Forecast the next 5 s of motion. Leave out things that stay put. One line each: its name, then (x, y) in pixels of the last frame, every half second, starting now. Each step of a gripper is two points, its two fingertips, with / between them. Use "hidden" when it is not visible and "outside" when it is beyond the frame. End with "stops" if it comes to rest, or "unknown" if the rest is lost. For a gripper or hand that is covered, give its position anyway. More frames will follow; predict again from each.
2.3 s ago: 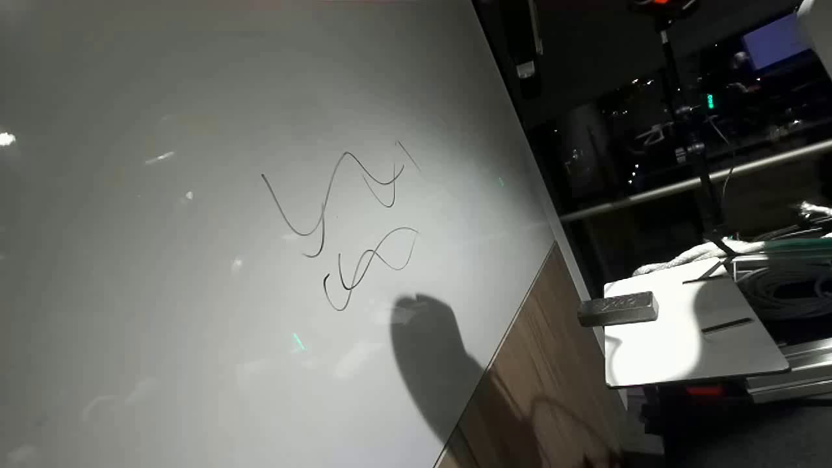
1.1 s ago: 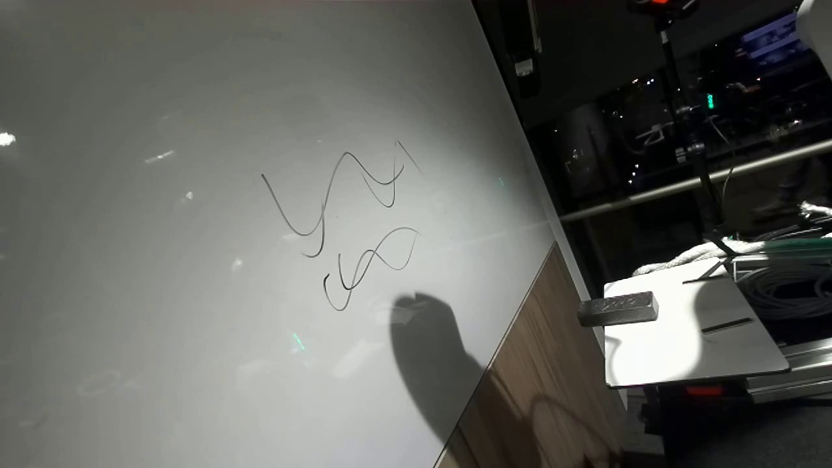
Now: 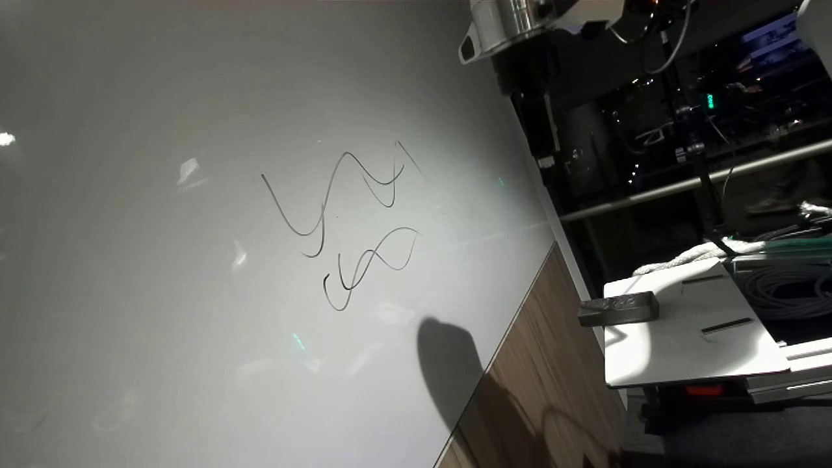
black whiteboard eraser: (619, 309) (619, 309) (619, 309) (619, 309) (619, 309) (619, 309) (619, 309) (619, 309) (616, 308) (547, 280) (459, 235)
gripper: (551, 166)/(553, 183) (585, 211)/(585, 238) (591, 232)/(587, 258) (610, 255)/(607, 283) (626, 271)/(625, 301) (629, 275)/(627, 305) (630, 281)/(627, 310) (634, 288)/(633, 314) (634, 295)/(634, 312) (589, 286)/(590, 303) (487, 227)/(487, 245)

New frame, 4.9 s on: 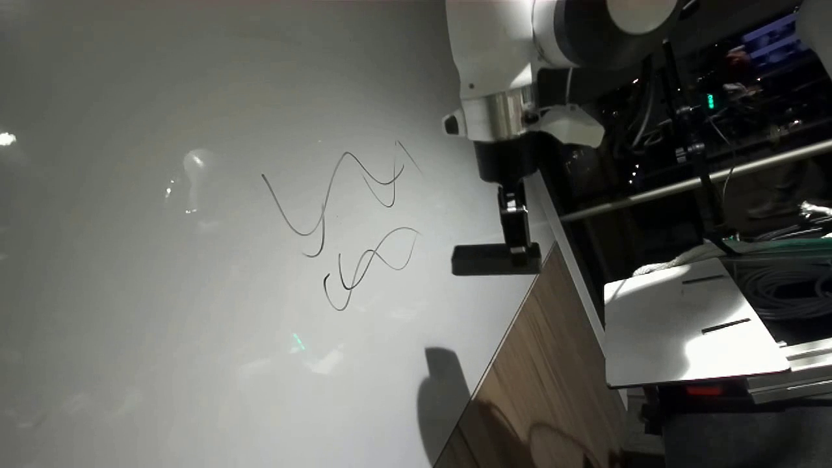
black whiteboard eraser: (497, 259) (362, 176) (307, 157) (283, 176) (271, 190) (355, 175) (416, 164) (416, 160) (396, 159) (364, 168) (325, 199)
gripper: (522, 249)/(524, 266) (390, 164)/(385, 182) (339, 153)/(330, 171) (284, 194)/(272, 216) (302, 195)/(291, 215) (379, 179)/(372, 196) (437, 168)/(430, 182) (448, 166)/(440, 179) (423, 162)/(415, 177) (384, 169)/(377, 186) (353, 199)/(346, 218)

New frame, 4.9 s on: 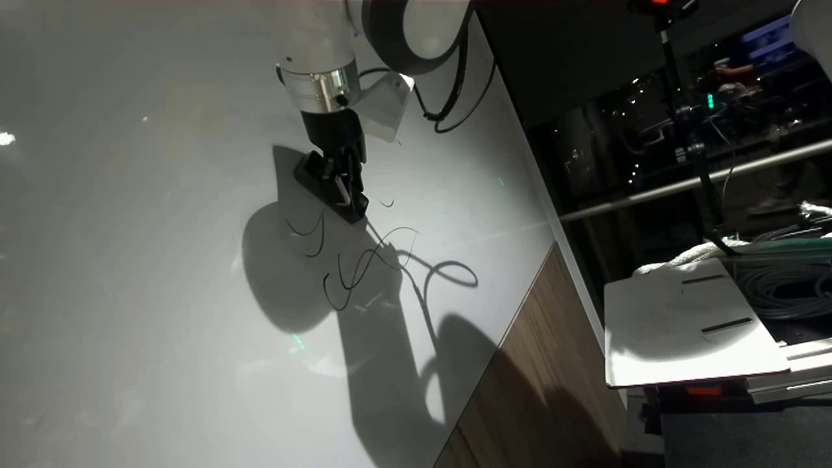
black whiteboard eraser: (330, 187) (310, 230) (298, 250) (348, 233) (397, 217) (424, 205) (424, 211) (406, 236) (368, 255) (318, 274) (298, 288)
gripper: (356, 191)/(348, 210) (337, 233)/(329, 256) (329, 251)/(320, 275) (367, 260)/(362, 282) (417, 229)/(413, 247) (442, 202)/(438, 218) (443, 209)/(439, 226) (423, 237)/(420, 256) (390, 253)/(386, 275) (347, 269)/(341, 295) (327, 286)/(319, 314)

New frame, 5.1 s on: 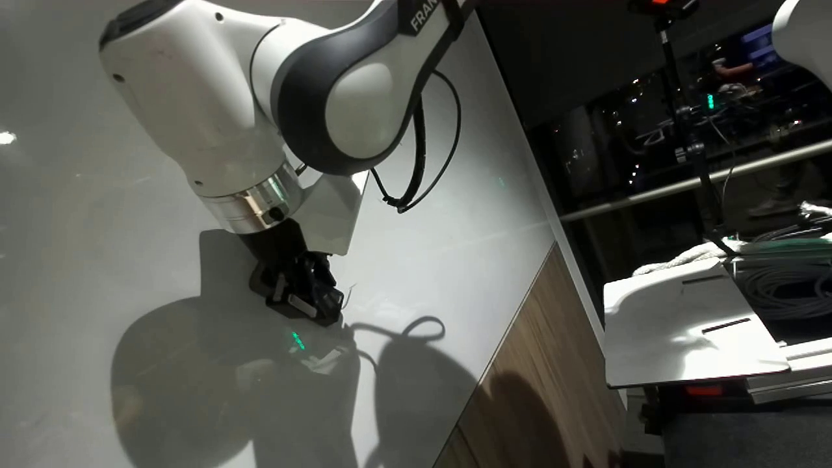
black whiteboard eraser: (295, 290) (309, 284) (347, 272) (369, 226) (381, 174) (394, 128) (382, 119) (333, 167) (284, 214) (283, 225) (336, 194)
gripper: (327, 285)/(319, 314) (337, 281)/(329, 307) (373, 278)/(367, 302) (391, 228)/(386, 248) (401, 170)/(396, 186) (420, 109)/(414, 123) (409, 124)/(403, 139) (350, 197)/(342, 217) (292, 243)/(281, 268) (313, 228)/(304, 252) (364, 192)/(358, 212)

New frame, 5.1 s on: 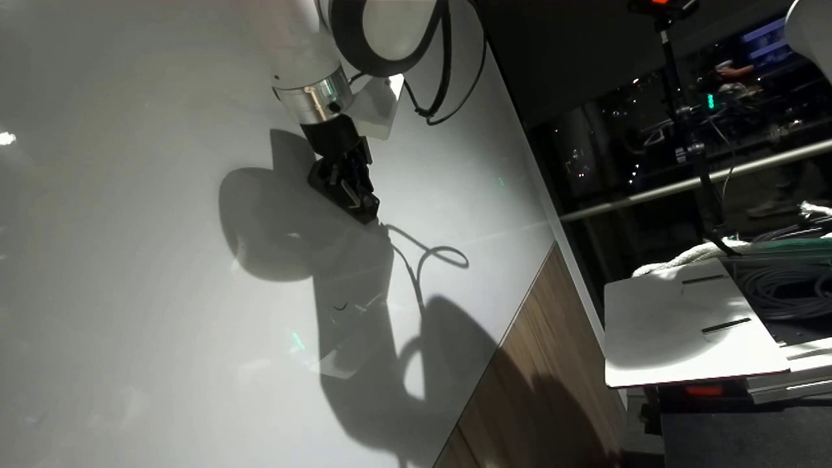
black whiteboard eraser: (343, 190) (343, 252) (333, 313) (338, 307) (374, 267) (461, 262) (549, 257) (619, 255) (654, 260) (676, 271) (672, 298)
gripper: (367, 192)/(361, 211) (368, 247)/(364, 269) (358, 308)/(355, 335) (361, 305)/(358, 332) (387, 259)/(384, 281) (465, 264)/(465, 285) (567, 248)/(573, 268) (645, 245)/(657, 263) (682, 247)/(695, 264) (698, 250)/(710, 267) (687, 245)/(708, 273)

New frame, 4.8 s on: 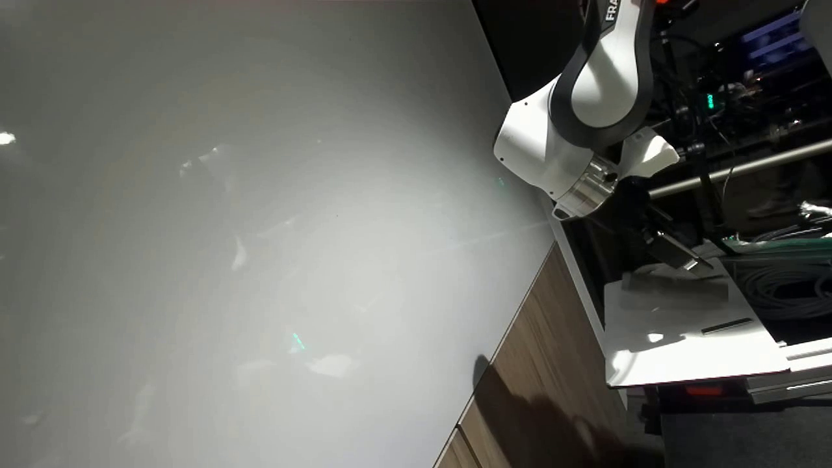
black whiteboard eraser: (675, 287) (669, 314) (668, 316) (668, 316) (668, 316) (668, 316) (660, 309) (650, 301) (631, 288) (624, 285) (615, 295)
gripper: (690, 247)/(706, 269) (673, 248)/(692, 277) (613, 257)/(635, 287) (591, 273)/(612, 304) (608, 285)/(631, 317) (624, 293)/(648, 327) (636, 297)/(656, 331) (642, 307)/(652, 327) (607, 282)/(614, 300) (603, 280)/(609, 297) (591, 289)/(596, 307)

